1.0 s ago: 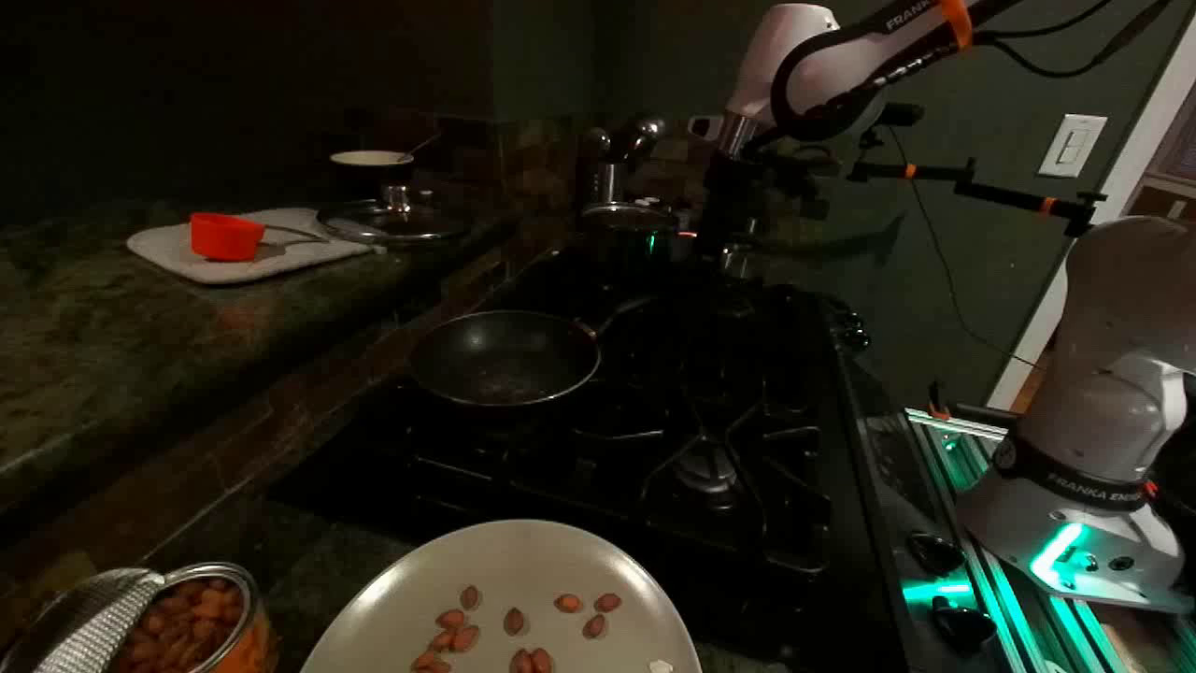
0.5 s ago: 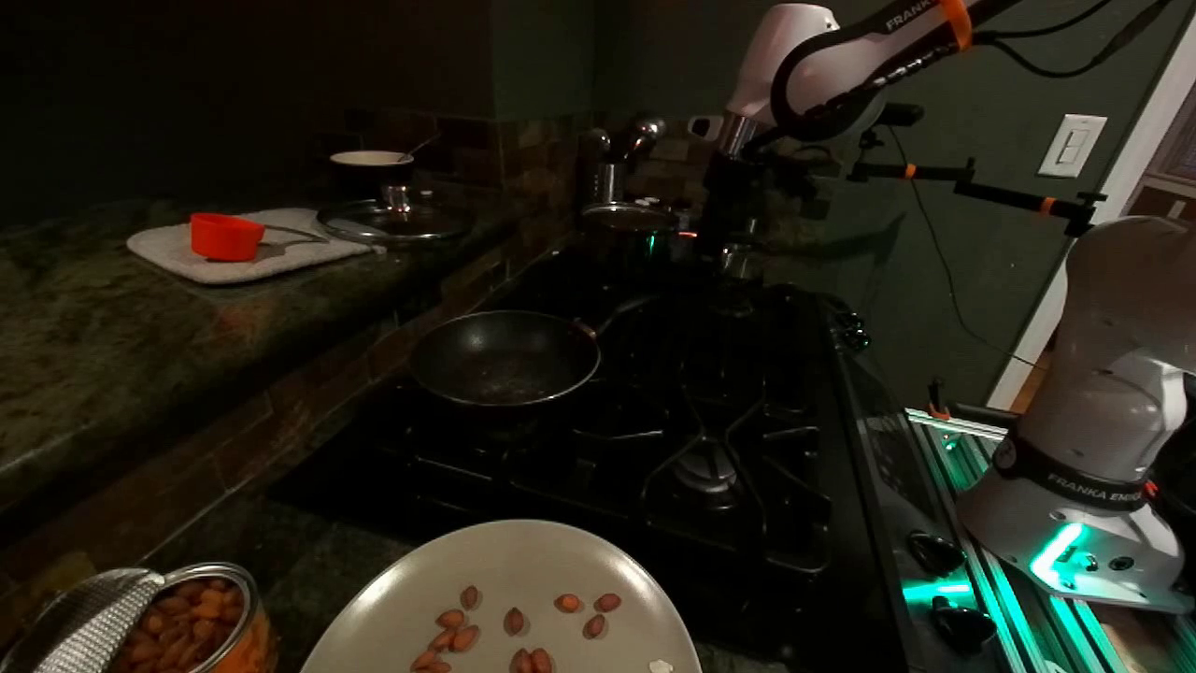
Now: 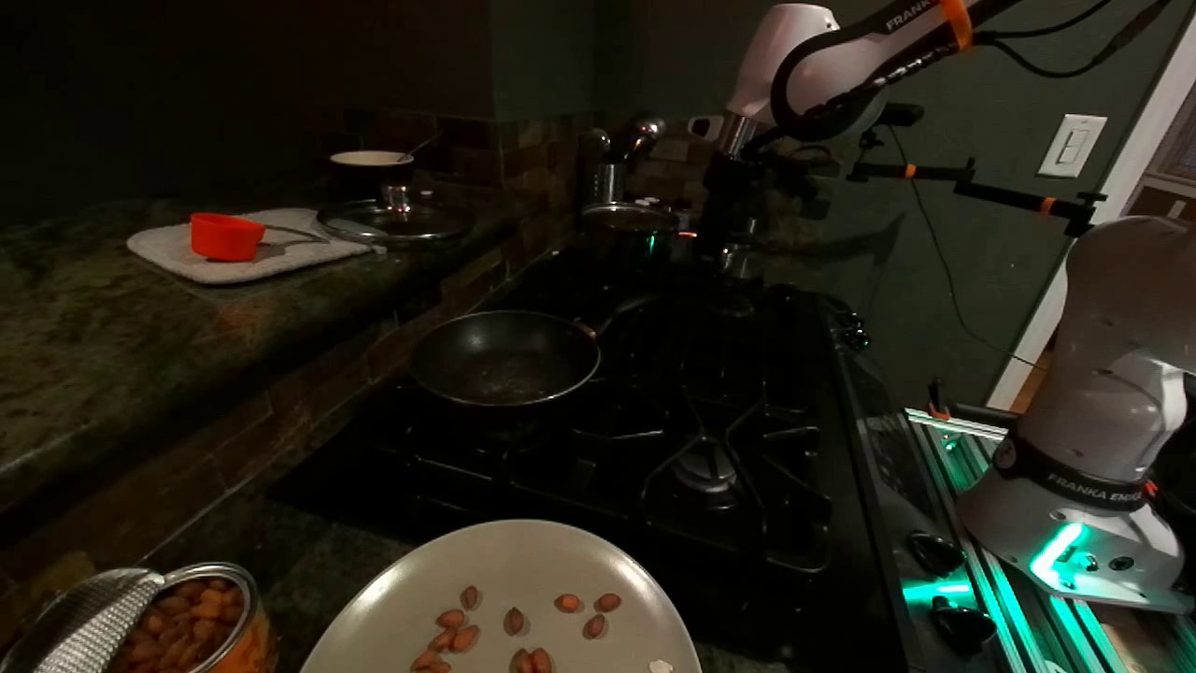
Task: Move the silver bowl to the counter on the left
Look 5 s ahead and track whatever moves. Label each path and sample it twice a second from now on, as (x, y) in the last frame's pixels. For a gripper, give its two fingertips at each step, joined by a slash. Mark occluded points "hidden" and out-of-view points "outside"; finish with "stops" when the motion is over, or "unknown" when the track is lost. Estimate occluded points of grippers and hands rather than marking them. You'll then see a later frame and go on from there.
silver bowl: (738, 264) (738, 264) (738, 264) (738, 264) (738, 264) (738, 264) (738, 264) (738, 264) (738, 264) (737, 225) (735, 190)
gripper: (696, 254)/(698, 275) (697, 253)/(699, 274) (721, 213)/(711, 228) (734, 200)/(712, 210) (728, 205)/(703, 214) (730, 203)/(701, 214) (728, 218)/(698, 230) (714, 241)/(696, 251) (705, 257)/(704, 258) (706, 213)/(705, 214) (729, 191)/(728, 192)

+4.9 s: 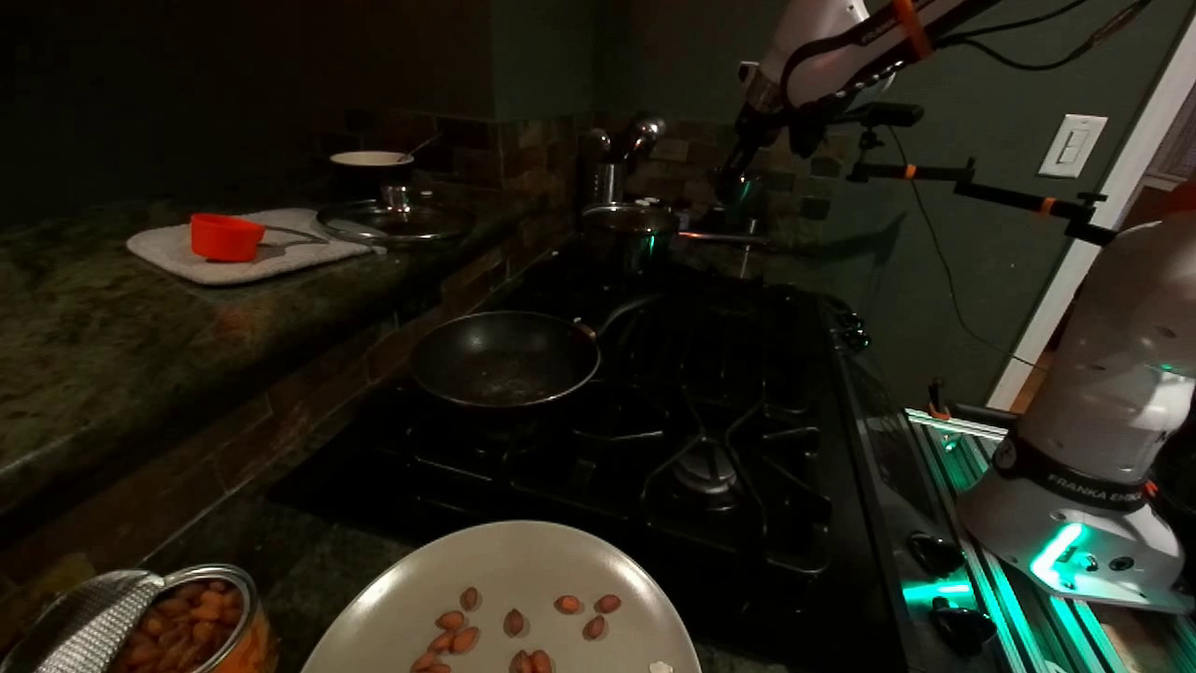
silver bowl: (738, 193) (726, 185) (700, 183) (690, 197) (655, 266) (588, 346) (464, 428) (368, 473) (314, 497) (283, 533) (260, 574)
open can of almonds: (172, 639) (172, 639) (172, 639) (172, 639) (172, 639) (172, 639) (172, 639) (172, 639) (172, 639) (140, 650) (97, 665)
gripper: (723, 192)/(722, 193) (734, 198)/(734, 200) (708, 207)/(709, 210) (704, 212)/(705, 215) (681, 281)/(684, 284) (659, 380)/(665, 384) (563, 472)/(570, 473) (450, 467)/(457, 468) (386, 502)/(392, 503) (381, 535)/(387, 536) (357, 595)/(363, 596)

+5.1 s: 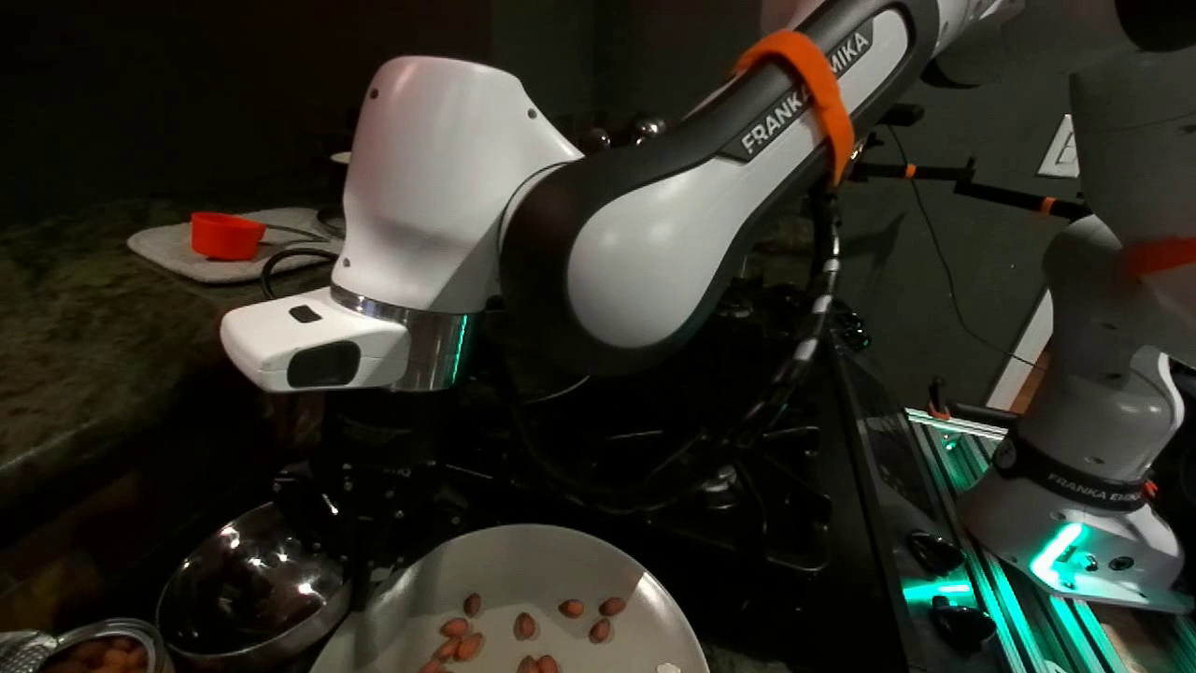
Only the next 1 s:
silver bowl: (254, 585) (253, 562) (262, 559)
gripper: (354, 594)/(360, 595) (342, 573)/(353, 575) (294, 549)/(385, 564)

